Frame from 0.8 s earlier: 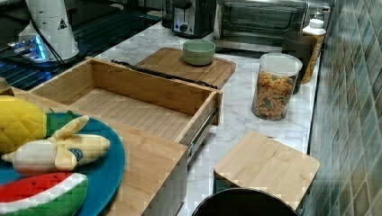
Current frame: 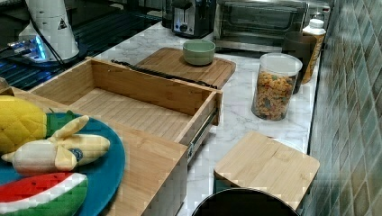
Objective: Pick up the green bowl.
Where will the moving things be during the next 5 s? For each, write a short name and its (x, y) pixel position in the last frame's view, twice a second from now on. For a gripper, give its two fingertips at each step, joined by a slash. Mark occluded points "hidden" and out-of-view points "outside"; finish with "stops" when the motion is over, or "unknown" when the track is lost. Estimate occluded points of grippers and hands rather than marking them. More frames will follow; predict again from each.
green bowl: (199, 52) (199, 52) (199, 52) (199, 52) (199, 52) (199, 52) (198, 51) (195, 49) (195, 51) (195, 51) (192, 42)
black robot gripper: outside outside outside (187, 18)/(216, 17) (183, 25)/(213, 24) (174, 40)/(202, 39) (168, 51)/(194, 50) (165, 59)/(190, 55) (171, 59)/(185, 56) (177, 56)/(181, 54) (173, 47)/(178, 45)

